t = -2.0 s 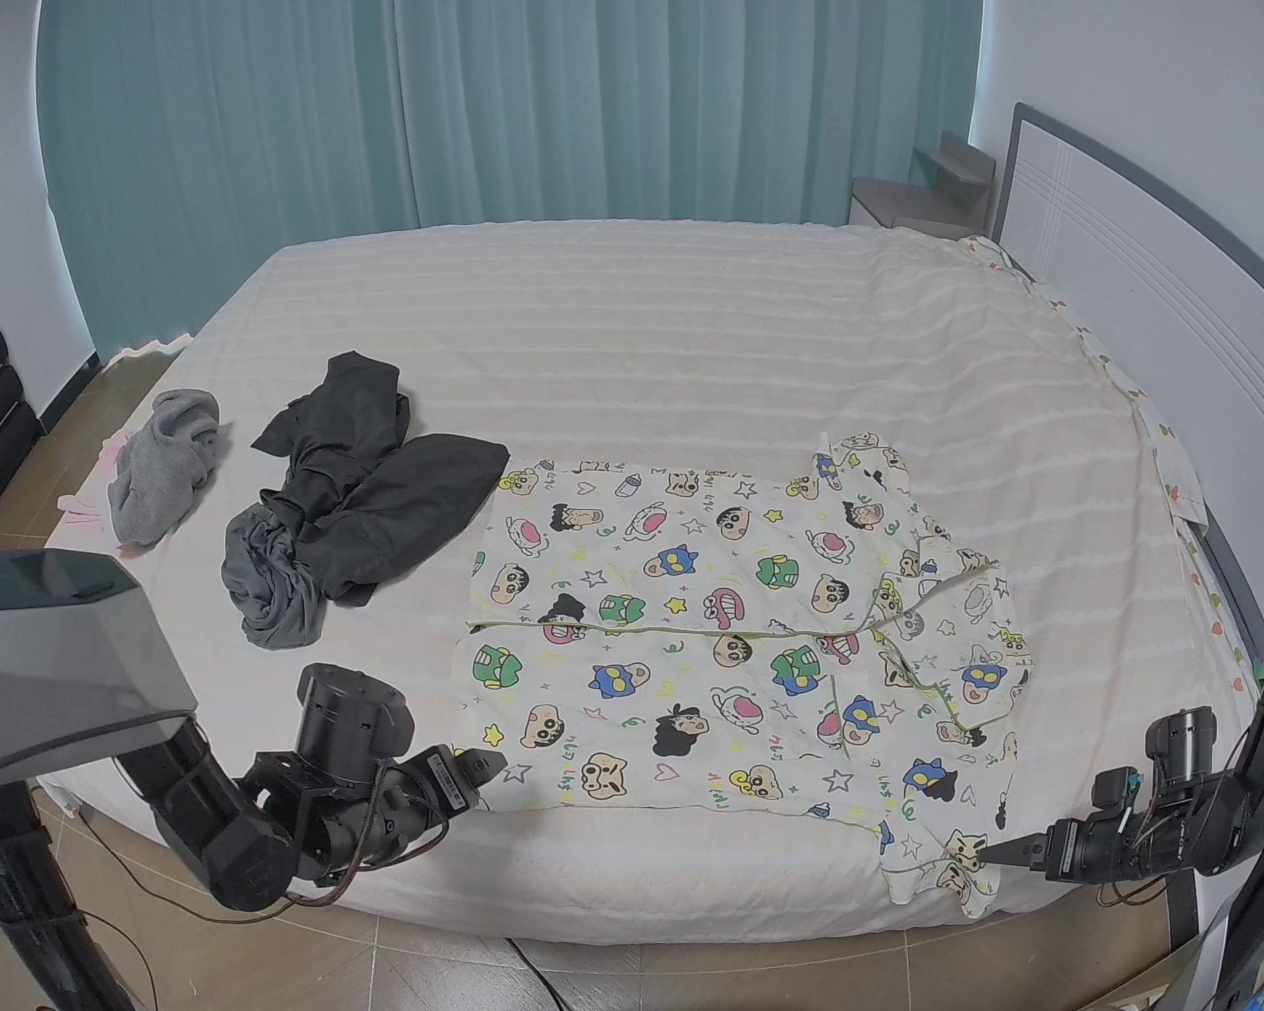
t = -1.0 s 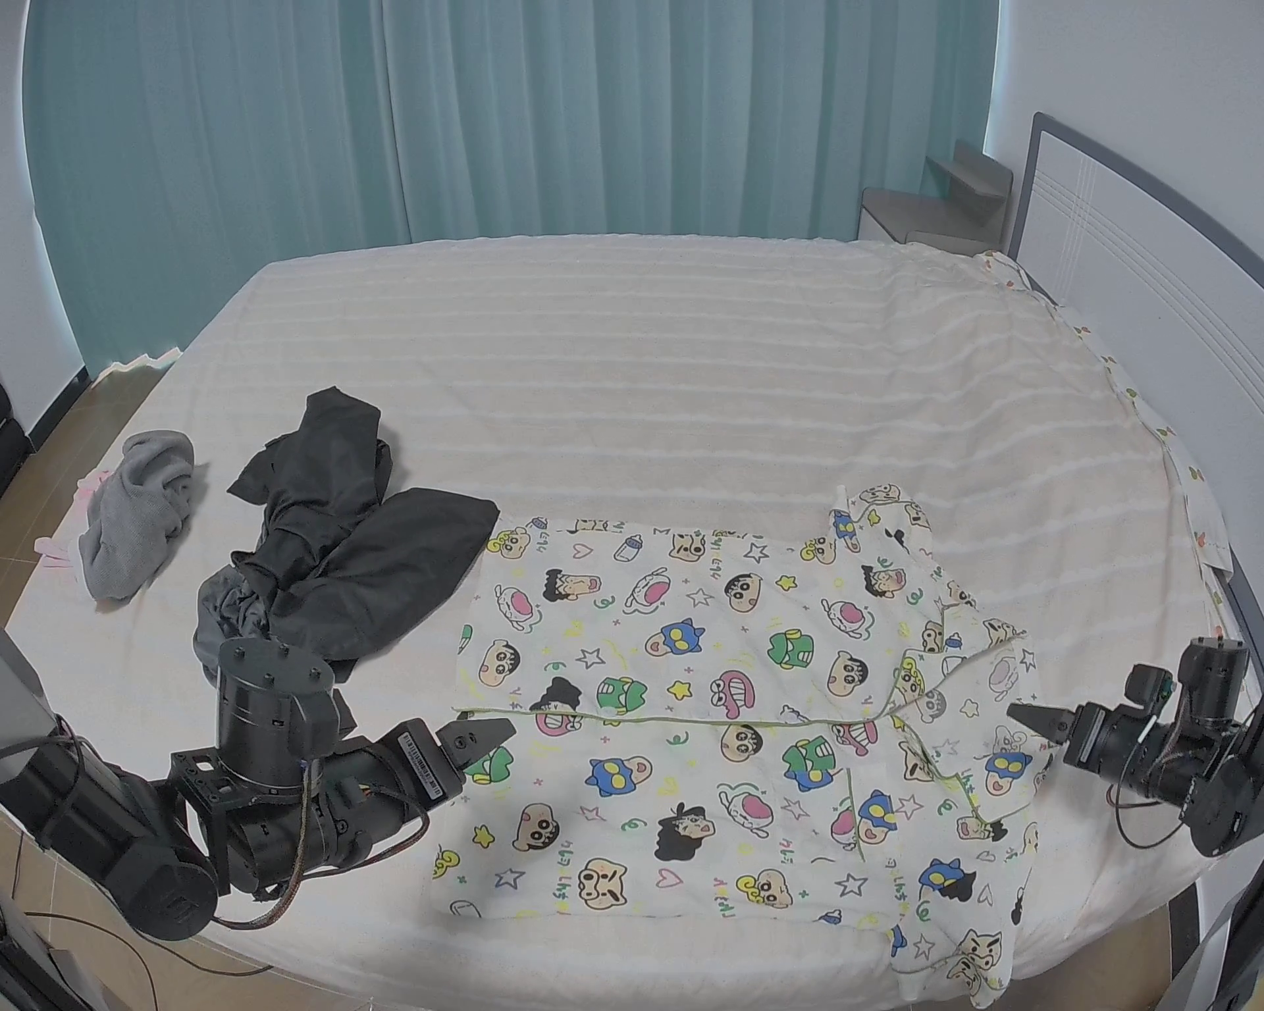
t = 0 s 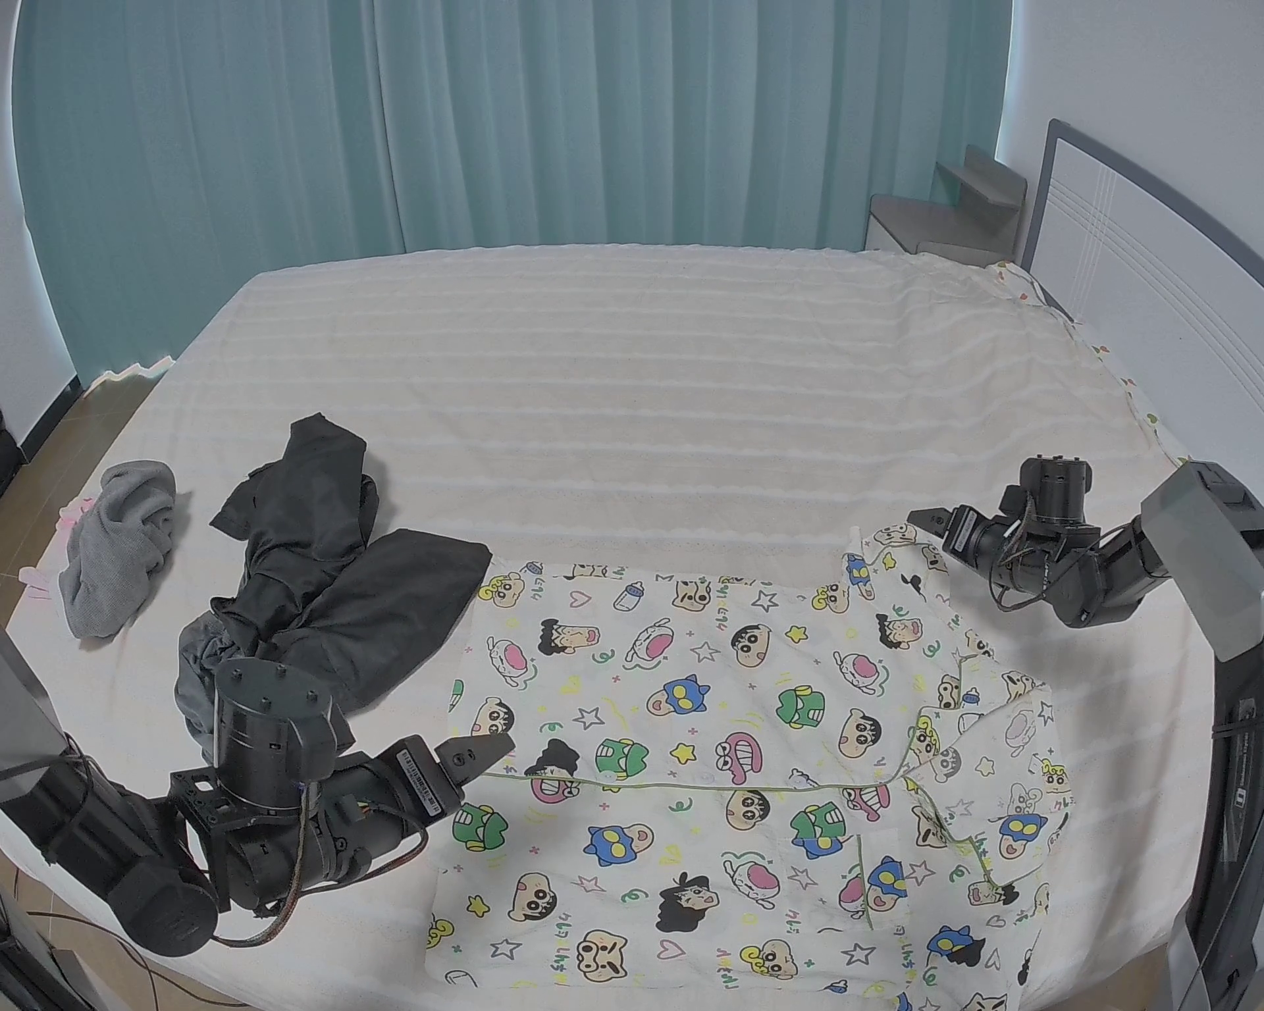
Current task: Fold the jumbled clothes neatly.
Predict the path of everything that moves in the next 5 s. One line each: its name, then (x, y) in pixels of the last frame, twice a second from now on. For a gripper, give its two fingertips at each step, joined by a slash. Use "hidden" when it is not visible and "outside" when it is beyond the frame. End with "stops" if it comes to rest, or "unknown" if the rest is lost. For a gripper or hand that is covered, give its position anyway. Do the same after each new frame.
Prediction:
white cartoon-print pajama shirt: (754, 786) (756, 785) (757, 783) (758, 782) (756, 786) (755, 779) (753, 733) (750, 672) (749, 645) stops
robot's left gripper: (423, 791)/(502, 739) (423, 798)/(503, 748) (423, 800)/(503, 751) (424, 802)/(504, 752) (424, 802)/(504, 752) (425, 802)/(505, 753) (426, 803)/(505, 753) (430, 832)/(512, 786) (442, 817)/(516, 761) (453, 787)/(522, 729) (471, 776)/(513, 743)
robot's right gripper: (911, 510)/(964, 544) (889, 528)/(941, 561) (924, 537)/(926, 539) (952, 502)/(955, 504) (934, 484)/(980, 522) (967, 533)/(1019, 580) (1023, 653)/(1073, 704) (1025, 726)/(1072, 764) (1007, 768)/(1056, 798) (1003, 773)/(1052, 804) (995, 783)/(1045, 812)

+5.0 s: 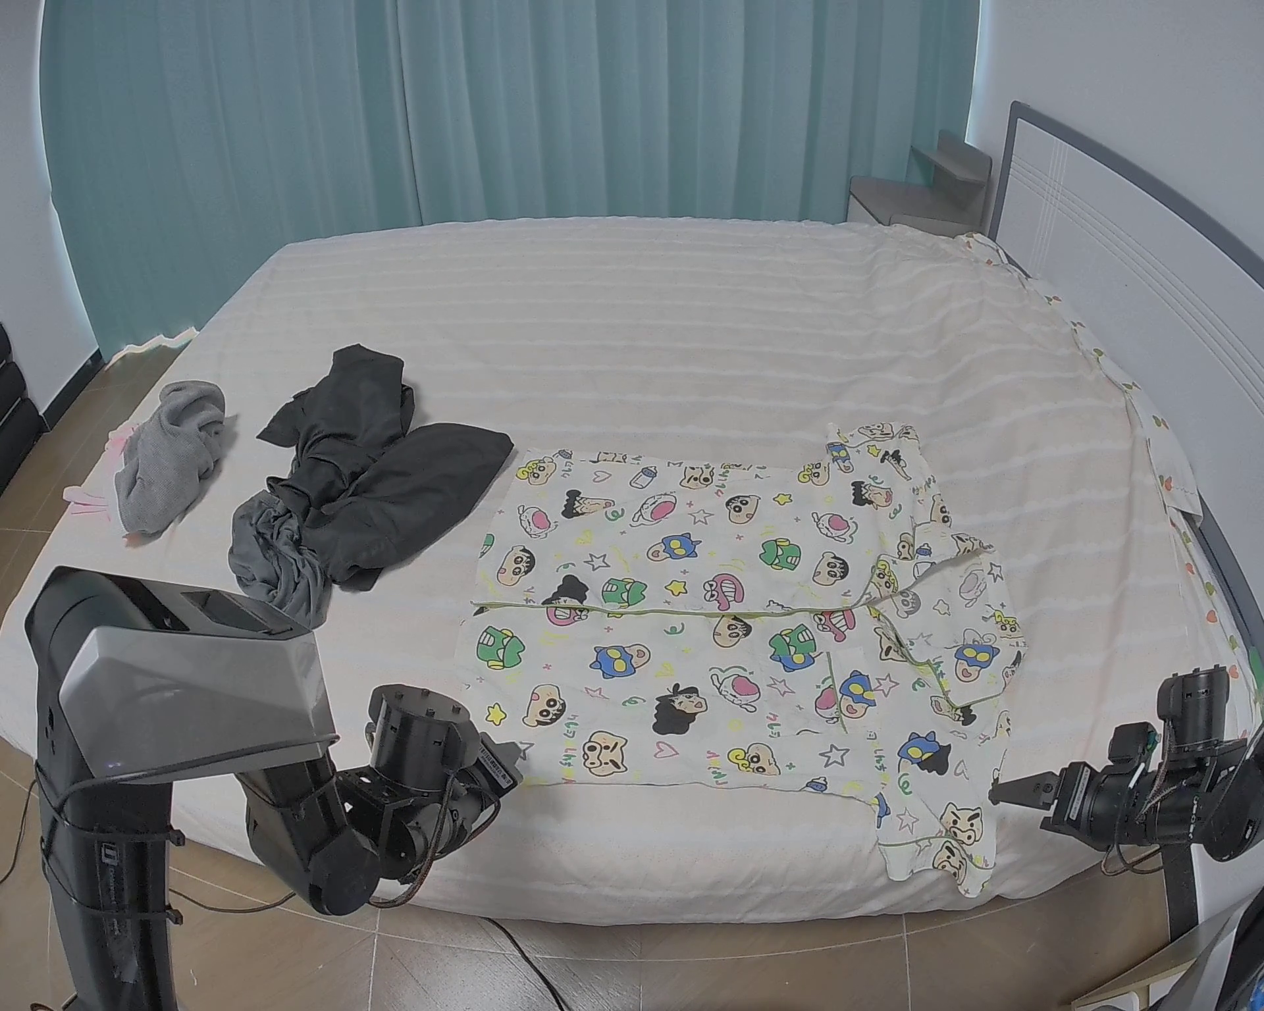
white cartoon-print pajama shirt: (749, 640) (747, 640) (745, 640) (745, 640) (745, 640) (745, 640) (744, 640) (742, 640) (740, 643) (738, 662) (736, 678)
robot's left gripper: (471, 776)/(513, 743) (478, 759)/(481, 756) (473, 747)/(476, 745) (472, 750)/(475, 747) (473, 750)/(476, 747) (473, 750)/(476, 747) (472, 750)/(475, 747) (467, 761)/(470, 758) (456, 765)/(459, 762) (449, 792)/(452, 790) (440, 831)/(444, 829)
robot's right gripper: (995, 783)/(1045, 812) (984, 798)/(1036, 823) (959, 811)/(1015, 820) (935, 844)/(983, 842) (904, 875)/(954, 856) (907, 857)/(956, 840) (928, 841)/(947, 834) (936, 857)/(938, 857) (951, 869)/(953, 868) (964, 885)/(965, 884) (976, 901)/(977, 900)

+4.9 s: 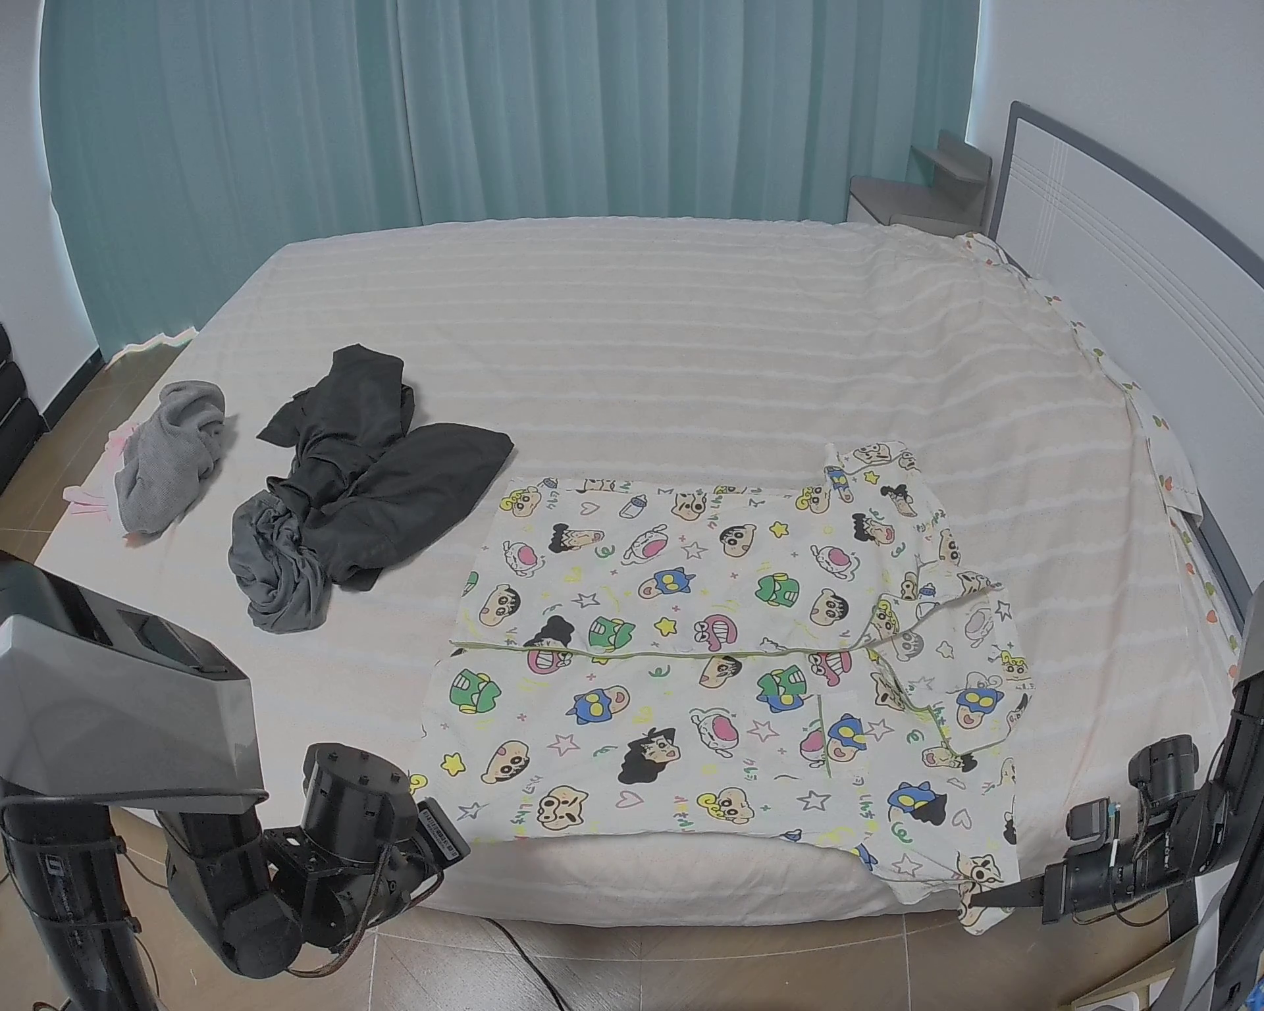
white cartoon-print pajama shirt: (735, 681) (740, 665) (745, 649) (748, 636) (747, 627) stops
robot's left gripper: (438, 825)/(442, 823) (445, 832)/(448, 830) (466, 745)/(470, 743) (474, 647)/(478, 645) (497, 605)/(500, 602) (500, 619)/(503, 617) (466, 630)/(523, 581) (418, 637)/(484, 576) (397, 696)/(460, 632) (411, 715)/(467, 645) (411, 714)/(466, 644)
robot's right gripper: (974, 897)/(976, 896) (976, 902)/(977, 901) (982, 836)/(983, 835) (980, 712)/(980, 712) (968, 662)/(969, 663) (958, 636)/(960, 637) (958, 634)/(959, 635) (955, 637)/(956, 640) (954, 651)/(955, 654) (950, 637)/(978, 695) (962, 649)/(992, 712)

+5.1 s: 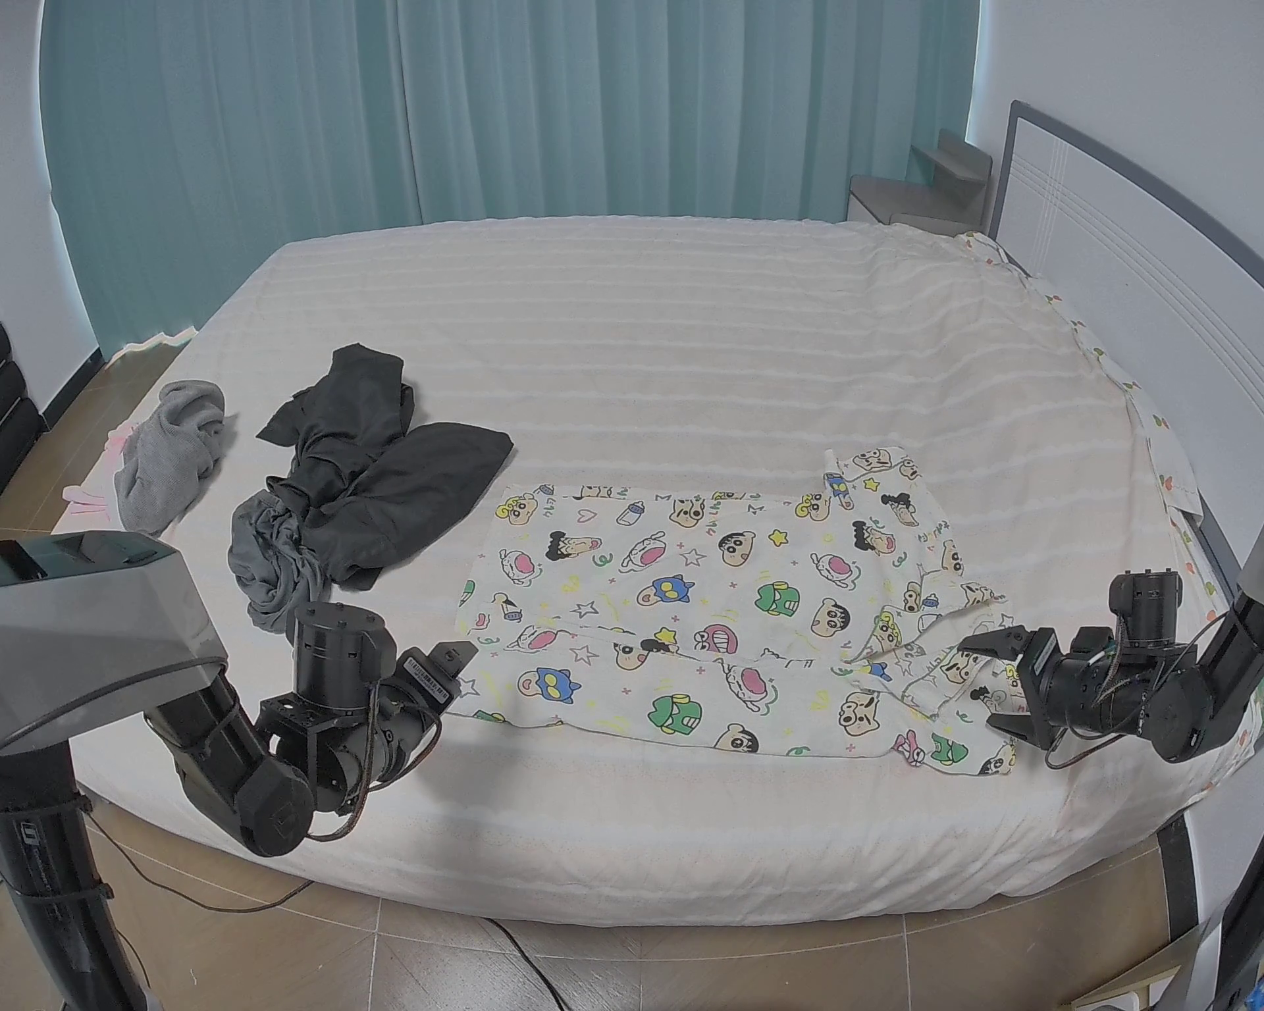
robot's right gripper: (961, 639)/(989, 708) (928, 631)/(958, 703) (923, 644)/(953, 712) (919, 630)/(950, 696) (939, 656)/(940, 658) (945, 645)/(946, 648) (948, 674)/(950, 677) (943, 715)/(945, 718) (930, 698)/(971, 762) (983, 652)/(1024, 710) (971, 648)/(1005, 694)

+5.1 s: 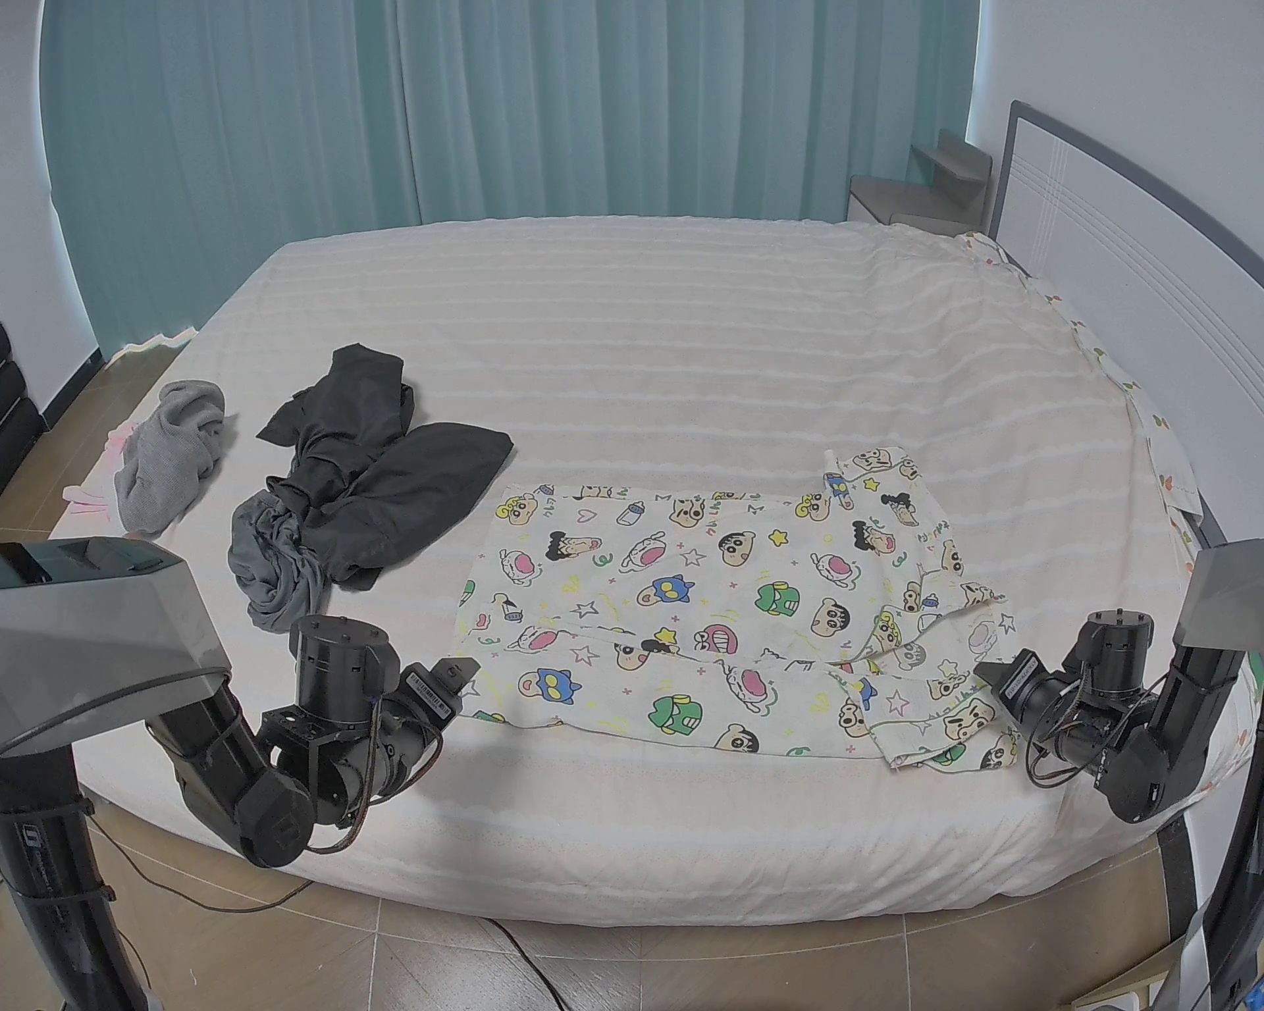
white cartoon-print pajama shirt: (743, 620) (743, 620) (745, 621) (745, 622) (745, 622) (745, 622) (745, 622) (746, 644) (749, 681) (752, 717) (754, 733)
robot's left gripper: (411, 731)/(468, 662) (411, 730)/(468, 662) (411, 731)/(468, 662) (411, 731)/(468, 662) (411, 732)/(469, 663) (412, 732)/(470, 664) (416, 737)/(475, 669) (429, 743)/(490, 677) stops
robot's right gripper: (979, 660)/(998, 685) (996, 683)/(998, 685) (1003, 706)/(1005, 708) (995, 716)/(1015, 745) (1001, 652)/(1042, 707) (940, 652)/(986, 702) (948, 593)/(989, 647) (999, 547)/(1033, 607) stops

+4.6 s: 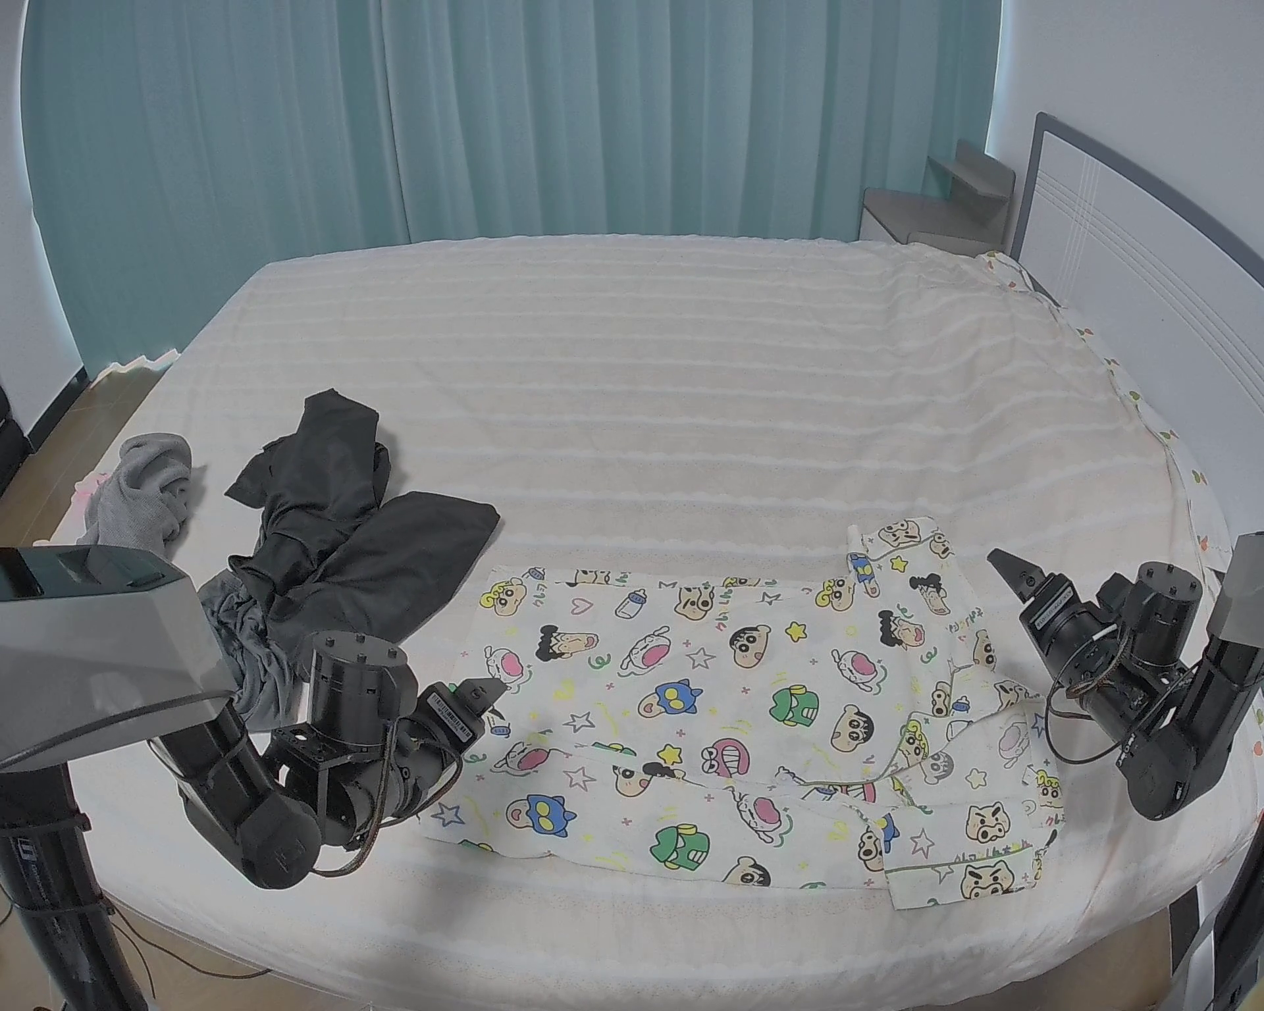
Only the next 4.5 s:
white cartoon-print pajama shirt: (752, 725) (754, 735) (755, 751) (756, 772) stops
robot's left gripper: (433, 748)/(495, 682) (433, 749)/(495, 683) (440, 733)/(503, 668) (419, 654)/(504, 638) (455, 609)/(532, 602) (476, 620)/(551, 612) (518, 617)/(522, 616) (493, 602)/(497, 601) stops
robot's right gripper: (995, 547)/(1029, 608) (995, 548)/(1029, 608) (994, 549)/(1029, 609) (983, 560)/(1019, 619) (981, 562)/(1017, 621) (980, 562)/(1017, 621) (988, 567)/(1022, 623) (969, 535)/(1015, 581) (914, 571)/(967, 599) (918, 595)/(926, 598)

